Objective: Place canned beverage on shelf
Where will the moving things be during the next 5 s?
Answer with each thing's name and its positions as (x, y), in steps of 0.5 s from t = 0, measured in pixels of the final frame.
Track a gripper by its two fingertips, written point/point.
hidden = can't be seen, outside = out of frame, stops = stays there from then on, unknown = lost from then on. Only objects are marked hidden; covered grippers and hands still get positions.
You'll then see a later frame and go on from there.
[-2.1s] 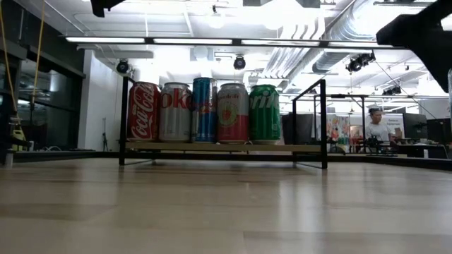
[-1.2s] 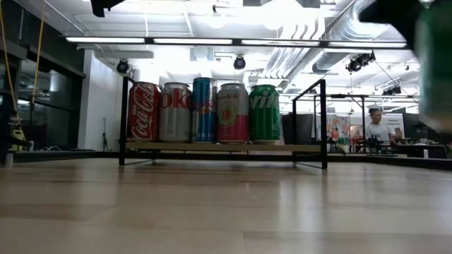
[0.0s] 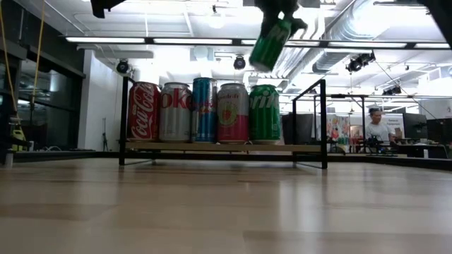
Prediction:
green Sprite can: (270, 44) (267, 76) (263, 105) (262, 108) hidden hidden hidden hidden hidden hidden hidden
robot's right gripper: (266, 37)/(278, 47) (260, 82)/(276, 87) (256, 101)/(273, 105) (254, 105)/(273, 109) (253, 104)/(272, 108) (252, 102)/(271, 107) (251, 92)/(270, 98) (257, 97)/(275, 96) (264, 107)/(268, 106) (261, 106)/(261, 106) (261, 105)/(261, 105)

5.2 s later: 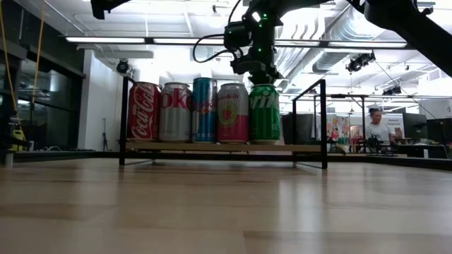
robot's left gripper: outside outside outside outside (19, 4)/outside outside outside outside outside outside outside
robot's right gripper: (262, 105)/(262, 105) (266, 89)/(266, 89) (274, 22)/(274, 22) outside outside outside outside outside outside outside outside

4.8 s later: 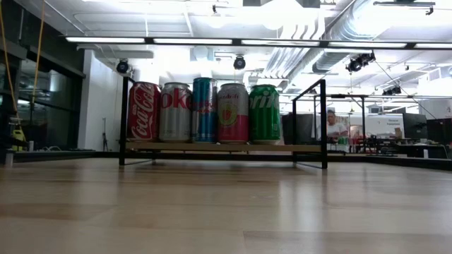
green Sprite can: hidden hidden (216, 0) (227, 0) (249, 2) (267, 4) hidden hidden hidden (215, 19) (230, 34)
robot's left gripper: outside outside outside outside outside outside outside outside outside (203, 4)/outside (220, 17)/(229, 11)
robot's right gripper: outside outside outside outside/(213, 13) (220, 4)/(226, 23) (266, 8)/(268, 31) outside outside outside outside outside/(256, 9)

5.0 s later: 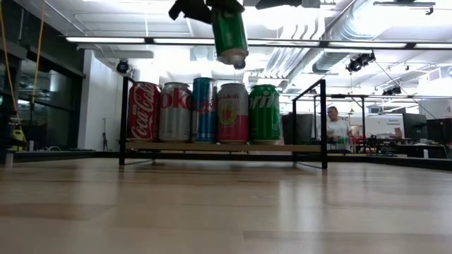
green Sprite can: (230, 34) (230, 26) (231, 18) (232, 11) (232, 14) (236, 21) (249, 21) (264, 21) (263, 50) (254, 80) (257, 95)
robot's left gripper: (220, 17)/(229, 11) (217, 13)/(227, 5) (219, 8)/(223, 1) outside outside outside outside outside outside outside outside
robot's right gripper: outside/(256, 9) (234, 8)/(256, 17) outside outside outside outside outside/(243, 3) outside (261, 26)/(265, 32) (253, 58)/(252, 62) (256, 80)/(253, 85)

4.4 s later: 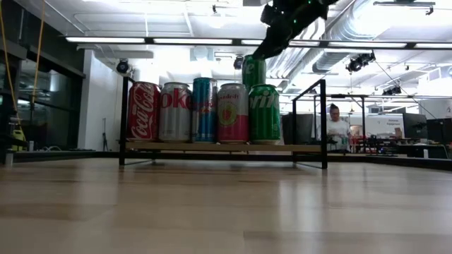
green Sprite can: (254, 78) (257, 92) (260, 106) hidden hidden hidden hidden hidden hidden hidden hidden
green Sprite can: (264, 114) (264, 114) (264, 114) (281, 127) (302, 142) (314, 151) stops
robot's right gripper: (253, 56)/(253, 60) (258, 72)/(254, 78) (255, 93)/(251, 98) (258, 97)/(254, 103) (259, 99)/(254, 106) (259, 100)/(255, 107) (258, 100)/(254, 107) (260, 101)/(256, 108) (263, 99)/(257, 106) (255, 74)/(253, 84) (247, 83)/(257, 86)

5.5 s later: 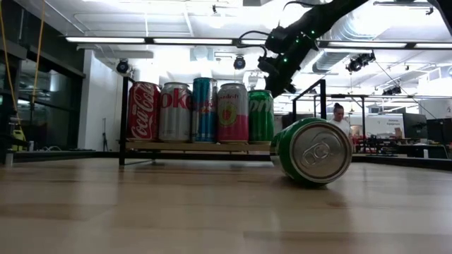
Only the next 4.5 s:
robot's left gripper: outside outside outside outside outside outside (172, 8)/outside outside outside outside
robot's right gripper: (262, 103)/(262, 103) (257, 102)/(257, 102) (255, 102)/(255, 102) (256, 102)/(256, 102) (253, 101)/(253, 101) (268, 63)/(268, 63) (307, 13)/(307, 13) (322, 17)/(292, 45) (314, 116)/(263, 116) (334, 169)/(276, 160)

